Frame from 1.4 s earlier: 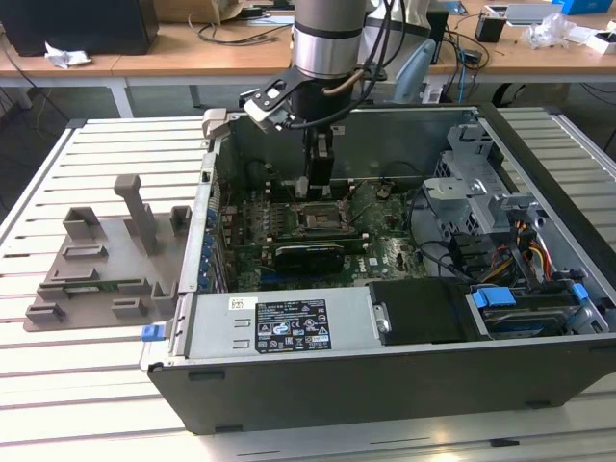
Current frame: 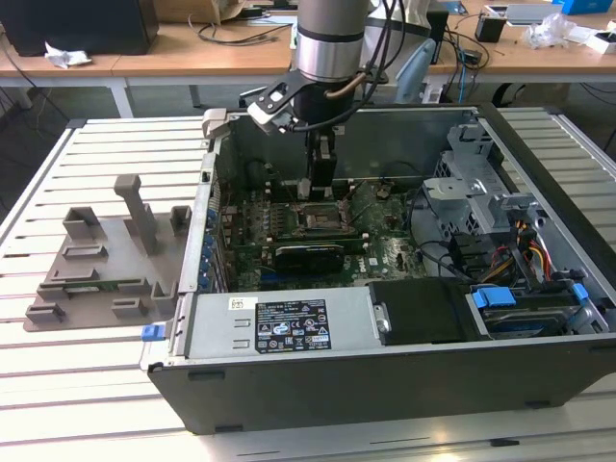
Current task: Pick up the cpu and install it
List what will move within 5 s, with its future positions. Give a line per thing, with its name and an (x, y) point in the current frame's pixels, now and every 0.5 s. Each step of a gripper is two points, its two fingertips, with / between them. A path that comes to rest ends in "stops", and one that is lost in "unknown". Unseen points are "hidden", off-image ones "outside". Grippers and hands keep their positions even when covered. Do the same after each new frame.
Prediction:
square silver CPU: (313, 189) (313, 190) (314, 191) (314, 192) (315, 195) (317, 200) (319, 205) (321, 210) (321, 212) stops
gripper: (321, 200)/(319, 182) (322, 201)/(320, 183) (322, 202)/(320, 184) (322, 204)/(320, 185) (323, 206)/(320, 188) (325, 210)/(322, 191) (328, 215)/(324, 197) (329, 221)/(325, 203) stops

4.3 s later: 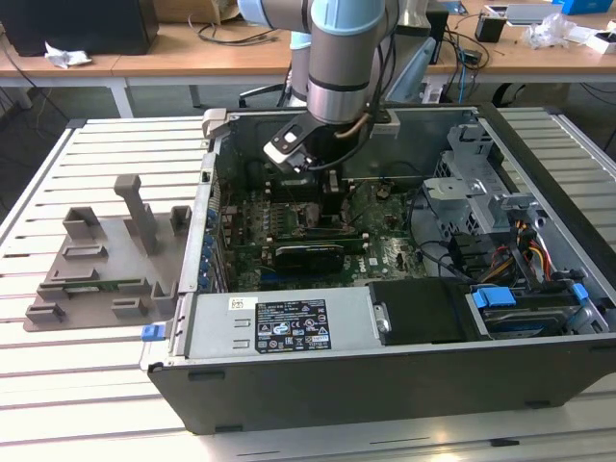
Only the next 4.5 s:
gripper: (328, 225)/(325, 206) (329, 225)/(325, 207) (328, 226)/(325, 208) (328, 226)/(324, 208) (328, 227)/(325, 209) (329, 228)/(324, 207) (329, 228)/(325, 207) (329, 219)/(325, 198) (328, 216)/(325, 201) (325, 210)/(325, 210)

